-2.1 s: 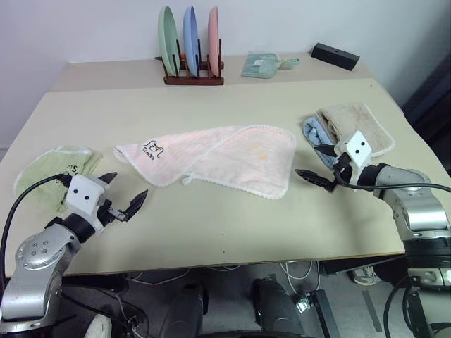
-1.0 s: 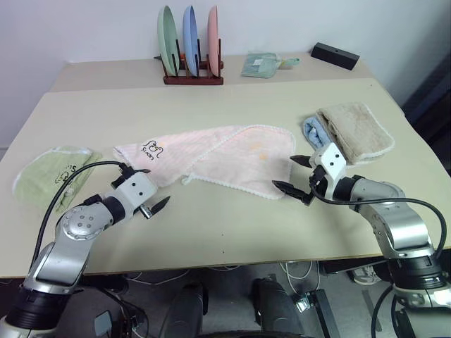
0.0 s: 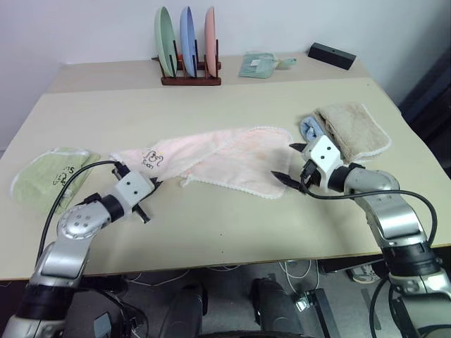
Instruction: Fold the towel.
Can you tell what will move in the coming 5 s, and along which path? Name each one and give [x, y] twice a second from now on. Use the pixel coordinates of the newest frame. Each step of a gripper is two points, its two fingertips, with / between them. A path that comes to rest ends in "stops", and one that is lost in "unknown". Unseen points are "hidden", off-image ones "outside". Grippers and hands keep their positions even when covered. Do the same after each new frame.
pink towel: [211, 160] [201, 167] [193, 173] [195, 144] [192, 120] [204, 166] [197, 180] [191, 173] stops
left gripper: [158, 177]/[162, 181] [142, 197]/[147, 201] [130, 208]/[135, 212] [105, 140]/[110, 143] [81, 101]/[86, 104] [99, 192]/[104, 196] [104, 194]/[108, 196] [101, 178]/[106, 180] [91, 172]/[112, 182] [94, 149]/[122, 161] [171, 177]/[190, 200]
right gripper: [289, 145]/[271, 170] [283, 137]/[273, 155] [273, 140]/[272, 147] [282, 103]/[282, 107] [298, 94]/[298, 98] [301, 175]/[302, 179] [285, 146]/[287, 151] [264, 136]/[264, 139] [272, 120]/[268, 141] [296, 139]/[277, 162] [274, 159]/[266, 168]

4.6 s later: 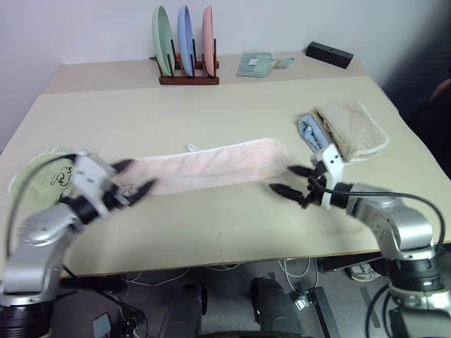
pink towel: [192, 171] [192, 171] [212, 167] [228, 165] [222, 168] [221, 169] [221, 170] [221, 170] [218, 170] [200, 167] [182, 165]
left gripper: [134, 160]/[157, 180] [181, 181]/[198, 205] [196, 190]/[212, 216] [192, 189]/[208, 214] [190, 185]/[207, 209] [189, 185]/[207, 208] [186, 183]/[205, 205] [171, 192]/[193, 202] [144, 197]/[163, 186] [133, 176]/[143, 170] [122, 155]/[126, 154]
right gripper: [287, 167]/[268, 184] [271, 157]/[265, 164] [289, 147]/[288, 150] [291, 147]/[289, 150] [253, 161]/[248, 169] [250, 155]/[244, 167] [251, 148]/[249, 151] [240, 149]/[235, 165] [232, 142]/[225, 178] [227, 157]/[222, 194] [223, 169]/[220, 207]

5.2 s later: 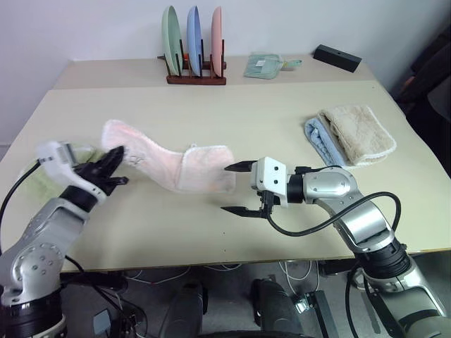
pink towel: [173, 163] [204, 165] [203, 165] [202, 166] [203, 172] [204, 172] [205, 171] [212, 172] [120, 108] [47, 156] [30, 166]
left gripper: [120, 147]/[124, 146] [217, 173]/[221, 174] [182, 159]/[195, 167] [189, 149]/[195, 153] [195, 166]/[198, 168] [178, 160]/[191, 164] [169, 161]/[175, 163] [188, 170]/[192, 171] [104, 116]/[107, 115] [43, 174]/[47, 172] outside
right gripper: [224, 169]/[221, 207] [228, 167]/[223, 204] [235, 159]/[229, 187] [212, 147]/[209, 155] [221, 165]/[219, 168] [230, 157]/[221, 172] [226, 157]/[219, 190] [224, 162]/[219, 201] [226, 162]/[220, 200] [226, 162]/[221, 201] [231, 160]/[226, 199]

